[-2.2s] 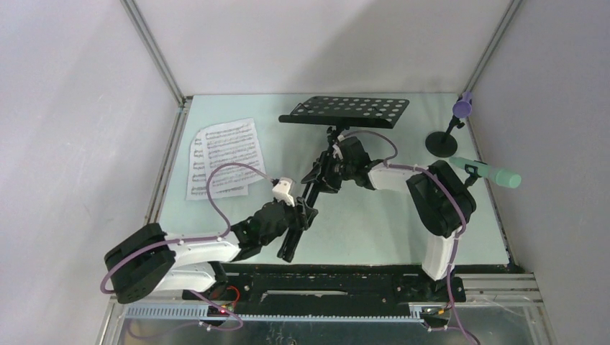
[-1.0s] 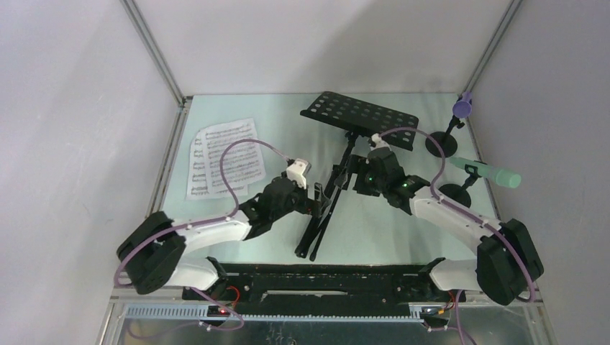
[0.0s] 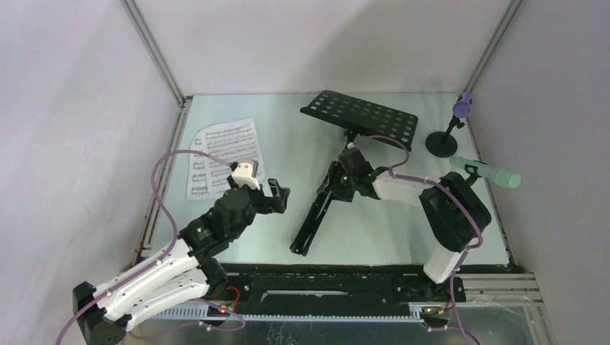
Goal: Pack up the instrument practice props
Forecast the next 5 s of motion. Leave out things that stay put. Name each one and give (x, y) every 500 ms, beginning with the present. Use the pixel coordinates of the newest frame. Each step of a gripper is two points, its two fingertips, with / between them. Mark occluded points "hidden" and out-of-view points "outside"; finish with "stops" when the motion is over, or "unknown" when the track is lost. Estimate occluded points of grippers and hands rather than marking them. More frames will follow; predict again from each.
purple toy microphone: (463, 105) (463, 105) (463, 105) (463, 105) (463, 105) (463, 105) (462, 106) (458, 109) (455, 106) (447, 88) (367, 115)
black round-base microphone stand: (445, 136) (445, 136) (445, 136) (445, 136) (445, 136) (445, 136) (445, 136) (445, 136) (439, 128) (421, 103) (343, 145)
robot's left gripper: (261, 185)/(287, 188) (253, 187)/(279, 189) (246, 186)/(273, 187) (242, 189)/(270, 190) (237, 190)/(266, 192) (238, 190)/(266, 193) (240, 191)/(268, 194) (240, 191)/(268, 194) (240, 191)/(268, 194) (240, 191)/(268, 194) (217, 189)/(245, 189)
robot's right gripper: (320, 190)/(333, 195) (328, 171)/(352, 174) (392, 157)/(417, 167) (414, 155)/(442, 168) (449, 103)/(479, 121) (464, 88)/(490, 106) (458, 97)/(481, 114) (456, 105)/(472, 116) (460, 108)/(467, 113) (463, 81)/(474, 86) (353, 133)/(363, 129)

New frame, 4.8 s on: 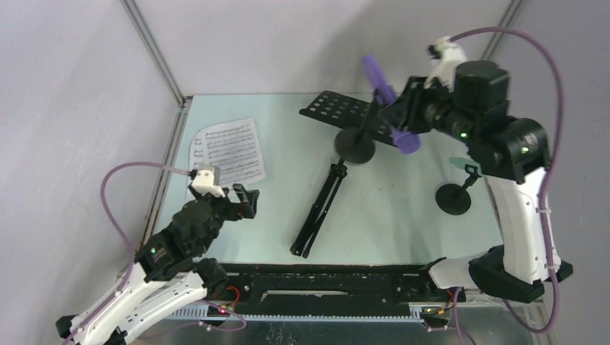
purple toy microphone: (391, 105) (316, 136) (285, 162) (285, 169) stops
black round-base microphone stand: (359, 134) (309, 167) (284, 184) (282, 189) stops
robot's left gripper: (228, 189)/(257, 190) (208, 191)/(235, 190) (213, 191)/(240, 189) (216, 190)/(243, 187) (219, 187)/(247, 183) (218, 187)/(246, 182) (212, 183)/(241, 182) (229, 174)/(259, 182) (239, 172)/(267, 182) (240, 179)/(269, 188) (237, 178)/(266, 181)
robot's right gripper: (385, 111)/(396, 110) (311, 143)/(321, 139) (283, 168)/(291, 162) (280, 182)/(292, 172) (277, 175)/(299, 159) (280, 153)/(306, 143) (316, 157)/(338, 156) (298, 182)/(319, 166) (287, 185)/(308, 167) (282, 186)/(302, 169) (289, 193)/(301, 183)

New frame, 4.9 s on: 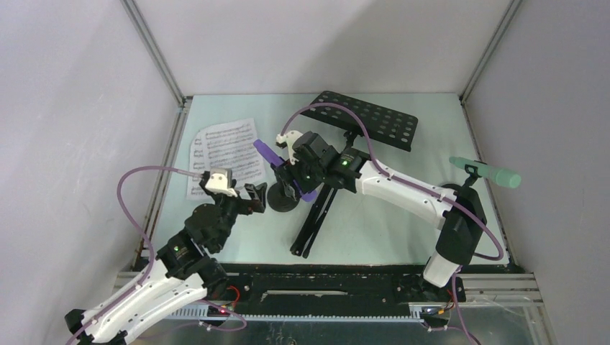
purple toy microphone: (285, 171) (285, 172) (284, 173) (284, 175) (286, 175) (295, 179) (317, 199) (342, 224) (359, 218) (372, 207) (363, 205)
black round-base microphone stand: (282, 189) (282, 189) (282, 194) (282, 197) (284, 197) (292, 199) (291, 195) (288, 188) (288, 187) (289, 184) (291, 163)
robot's left gripper: (236, 179)/(265, 182) (250, 180)/(277, 187) (261, 182)/(284, 189) (265, 177)/(283, 181) (280, 175)/(285, 177) (286, 176)/(290, 178) (291, 175)/(296, 177) (280, 166)/(285, 167) (282, 165)/(287, 167) (285, 165)/(290, 167) (285, 151)/(290, 153)
robot's right gripper: (288, 192)/(302, 180) (289, 193)/(300, 183) (288, 189)/(299, 180) (288, 191)/(298, 182) (288, 193)/(299, 184) (296, 198)/(307, 189) (314, 211)/(325, 201) (346, 243)/(356, 232) (358, 237)/(372, 231) (363, 222)/(377, 221) (349, 217)/(363, 216)

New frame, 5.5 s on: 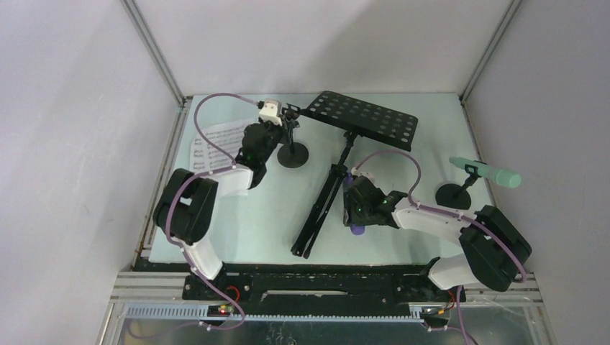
robot's left gripper: (288, 119)/(293, 120) (282, 118)/(303, 123) (267, 125)/(291, 125) (252, 146)/(275, 139) (240, 157)/(264, 150) (248, 164)/(271, 159) (257, 171)/(279, 166) stops
robot's right gripper: (345, 221)/(359, 220) (348, 220)/(362, 219) (347, 223)/(371, 222) (358, 216)/(383, 216) (386, 159)/(416, 162) (425, 144)/(459, 138) (446, 151)/(478, 140) (456, 166)/(487, 160) (460, 165)/(483, 162) (469, 162)/(473, 162) (454, 164)/(474, 161)

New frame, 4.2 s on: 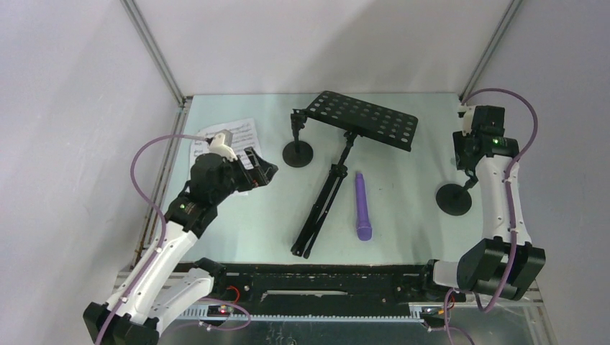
green toy microphone: (486, 172) (486, 174) (488, 177) (490, 183) (483, 187) (474, 190) (453, 186) (431, 184) (426, 180) (434, 164) (429, 155)
black round-base microphone stand: (457, 193) (456, 194) (458, 194) (460, 196) (461, 197) (458, 198) (438, 194) (416, 188) (406, 176) stops
robot's left gripper: (253, 172)/(275, 167) (254, 173)/(275, 167) (258, 174)/(279, 171) (260, 179)/(282, 178) (261, 181)/(283, 181) (262, 182)/(284, 182) (262, 182)/(283, 182) (259, 181)/(282, 181) (259, 181)/(281, 181) stops
robot's right gripper: (464, 164)/(481, 162) (464, 162)/(473, 161) (446, 166)/(473, 161) (452, 174)/(480, 167) (459, 182)/(477, 178) (462, 185)/(473, 182) (417, 178)/(426, 174) (397, 172)/(405, 169) (396, 163)/(405, 161) (399, 151)/(421, 144) (408, 155)/(432, 147)

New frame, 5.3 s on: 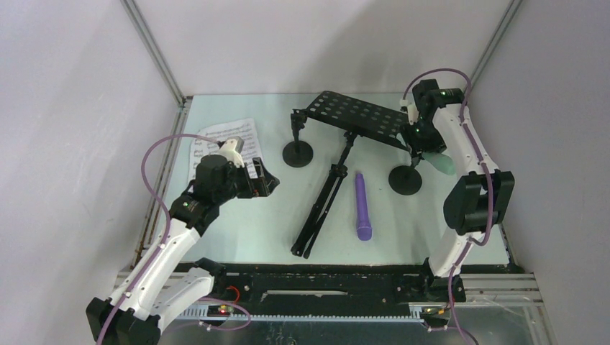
green toy microphone: (428, 154) (425, 159) (422, 164) (412, 175) stops
black round-base microphone stand: (407, 172) (402, 177) (397, 182) (393, 190) stops
robot's left gripper: (254, 181)/(277, 181) (253, 181)/(277, 180) (253, 181)/(276, 180) (253, 181)/(276, 180) (252, 176)/(276, 176) (309, 171)/(332, 183) (353, 173)/(369, 194) (384, 167)/(398, 191) (395, 168)/(409, 191) (405, 170)/(413, 184) (409, 174)/(411, 176)
robot's right gripper: (416, 163)/(433, 158) (412, 166)/(425, 162) (409, 170)/(423, 168) (395, 176)/(417, 173) (393, 167)/(423, 166) (399, 179)/(429, 182) (403, 180)/(415, 181) (401, 186)/(413, 187) (400, 186)/(412, 187) (401, 181)/(413, 182) (402, 180)/(414, 182)

